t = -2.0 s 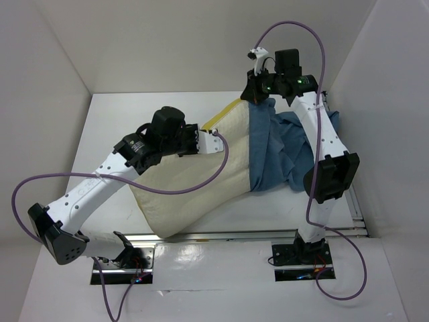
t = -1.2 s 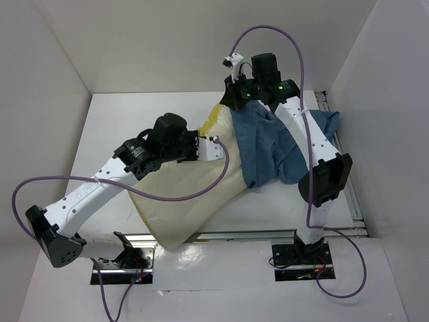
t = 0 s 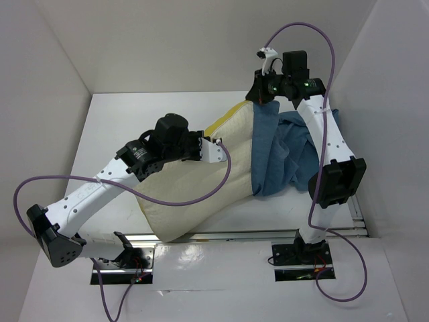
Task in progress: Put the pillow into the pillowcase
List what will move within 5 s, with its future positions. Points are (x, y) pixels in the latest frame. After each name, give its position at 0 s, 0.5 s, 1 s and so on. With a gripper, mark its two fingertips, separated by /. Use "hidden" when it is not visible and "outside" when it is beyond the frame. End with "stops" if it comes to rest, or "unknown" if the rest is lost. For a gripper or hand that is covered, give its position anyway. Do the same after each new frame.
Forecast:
white pillow with yellow edge: (206, 170) (206, 170) (205, 174) (202, 175) (198, 172) (184, 146) (182, 146) (182, 145) (183, 145) (194, 137) (195, 131)
blue pillowcase: (290, 150) (290, 149) (284, 148) (274, 145) (265, 141) (251, 130) (254, 130) (255, 130) (255, 130) (264, 122) (267, 119)
robot's left gripper: (205, 142)/(205, 142) (205, 141)/(205, 141) (206, 140)/(206, 140) (206, 136)/(206, 136) (187, 126)/(187, 126) (156, 95)/(171, 108) (178, 168)/(180, 189) (170, 184)/(174, 204) (175, 174)/(179, 189) (194, 162)/(194, 162) (194, 127)/(194, 127)
robot's right gripper: (247, 97)/(247, 97) (243, 94)/(243, 94) (214, 111)/(214, 111) (191, 127)/(196, 122) (233, 86)/(249, 79) (235, 111)/(249, 99) (235, 126)/(247, 113) (236, 139)/(247, 127) (235, 140)/(247, 127) (235, 142)/(245, 132) (245, 129)/(257, 122)

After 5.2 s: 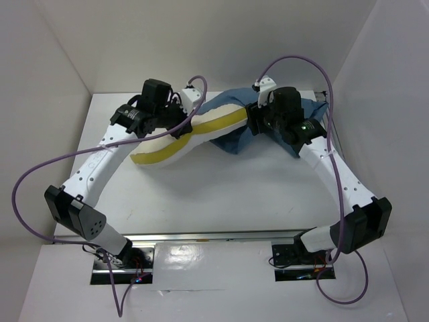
white pillow with yellow edge: (193, 130) (190, 129) (187, 128) (184, 126) (185, 125) (182, 126) (171, 128) (168, 121) (169, 122) (168, 123) (167, 131)
blue pillowcase: (267, 119) (266, 120) (265, 122) (264, 123) (248, 103) (231, 90) (217, 96) (215, 92) (215, 92) (217, 92) (224, 106)
robot's left gripper: (192, 129)/(192, 129) (189, 131)/(189, 131) (187, 133)/(187, 133) (182, 123)/(182, 123) (181, 117)/(181, 117) (180, 120)/(180, 120) (165, 110)/(165, 110) (165, 105)/(165, 105) stops
robot's right gripper: (247, 123)/(260, 116) (247, 119)/(252, 116) (227, 112)/(227, 112) (189, 106)/(189, 106) (180, 95)/(180, 95) (169, 109)/(171, 108) (196, 108)/(210, 96) (206, 142)/(217, 129) (193, 130)/(205, 118) (195, 123)/(195, 123) (179, 131)/(179, 131)

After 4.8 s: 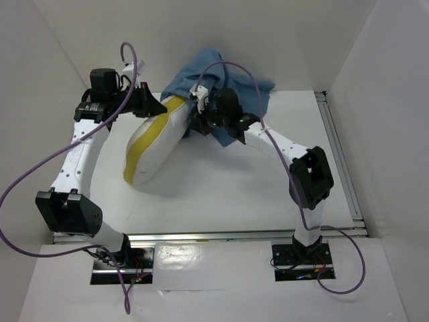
white pillow with yellow edge: (166, 124) (168, 139) (175, 150) (187, 157) (199, 163) (207, 168) (207, 168) (206, 155) (206, 141) stops
blue pillowcase: (220, 94) (229, 120) (236, 133) (241, 133) (246, 132) (248, 132) (245, 133) (247, 126) (251, 120) stops
robot's left gripper: (166, 109)/(166, 109) (164, 106)/(164, 106) (166, 106)/(166, 106) (171, 107)/(171, 107) (158, 112)/(174, 108) (162, 114)/(181, 125) (186, 173)/(197, 191) (183, 170)/(192, 189) (181, 153)/(194, 171) (182, 175)/(190, 196) (193, 170)/(201, 190)
robot's right gripper: (188, 127)/(188, 127) (171, 140)/(171, 140) (157, 139)/(157, 139) (147, 135)/(151, 121) (158, 126)/(164, 110) (190, 120)/(202, 106) (243, 119)/(259, 111) (242, 121)/(256, 112) (238, 123)/(252, 113) stops

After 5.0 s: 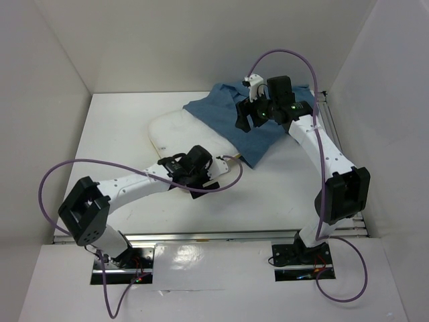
white pillow with yellow edge: (204, 140) (203, 139) (203, 138) (214, 125) (212, 120) (209, 119) (205, 122) (216, 133) (218, 156) (216, 172) (215, 175)
blue pillowcase: (251, 119) (251, 119) (251, 119) (260, 112) (264, 108) (265, 107) (269, 113) (269, 143) (265, 173) (260, 181) (259, 182)
robot's left gripper: (193, 170)/(201, 190) (188, 170)/(198, 188) (192, 174)/(192, 174) (202, 128)/(202, 128) (196, 120)/(196, 120) (196, 121)/(196, 121) (191, 125)/(191, 125) (186, 113)/(186, 113) (179, 152)/(179, 152) (169, 156)/(182, 176) (176, 126)/(191, 135)
robot's right gripper: (236, 125)/(250, 115) (236, 125)/(250, 116) (236, 126)/(250, 116) (236, 127)/(249, 117) (252, 136)/(269, 127) (260, 120)/(260, 120) (208, 125)/(208, 125) (175, 150)/(175, 150) (192, 127)/(205, 111) (225, 117)/(237, 112) (220, 129)/(231, 127)

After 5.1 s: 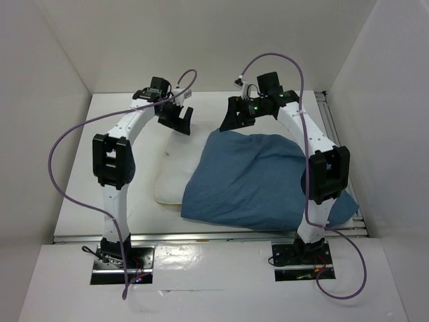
white pillow with yellow edge: (215, 175) (215, 175) (215, 176) (213, 172) (212, 172) (212, 170) (210, 164) (209, 154) (218, 155) (222, 159) (225, 163)
blue pillowcase: (259, 182) (259, 182) (261, 185) (261, 186) (261, 185) (260, 182) (256, 180) (255, 169) (259, 166) (255, 164) (252, 160)
robot's left gripper: (175, 128)/(190, 134) (185, 138)/(186, 138) (179, 141)/(179, 141) (186, 130)/(186, 130) (187, 127)/(187, 127) (189, 126)/(189, 126) (191, 124)/(191, 124) (191, 114)/(191, 114) (200, 118)/(200, 118) (210, 128)/(210, 128) (211, 130)/(211, 130)
robot's right gripper: (220, 130)/(231, 128) (222, 130)/(232, 129) (222, 116)/(232, 118) (212, 127)/(220, 125) (227, 121)/(232, 120) (214, 110)/(214, 110) (195, 116)/(195, 116) (191, 100)/(191, 100) (185, 96)/(185, 96) (169, 98)/(169, 98) (156, 104)/(156, 104)

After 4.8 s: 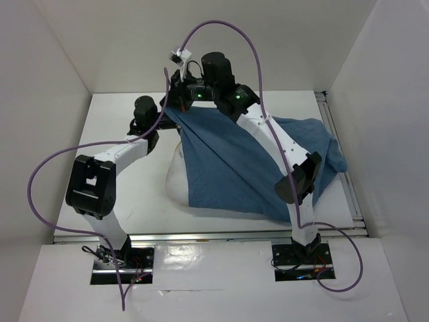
white pillow with yellow edge: (223, 163) (228, 163) (216, 156) stops
blue pillowcase: (251, 161) (255, 160) (238, 155) (232, 155) (234, 156) (235, 156) (235, 156) (235, 156) (235, 156) (235, 156) (239, 155)
robot's left gripper: (210, 130)/(210, 130) (210, 128)/(210, 128) (187, 123)/(187, 123) (162, 119)/(171, 115) (139, 144)/(151, 158) (141, 187)/(142, 210) (149, 183)/(148, 204) (151, 163)/(153, 184) (155, 174)/(153, 196) (160, 170)/(158, 190) (167, 175)/(167, 175)
robot's right gripper: (158, 103)/(158, 103) (152, 104)/(155, 100) (192, 88)/(209, 72) (205, 107)/(221, 91) (214, 153)/(224, 136) (213, 155)/(221, 137) (214, 155)/(223, 137) (213, 152)/(223, 135) stops

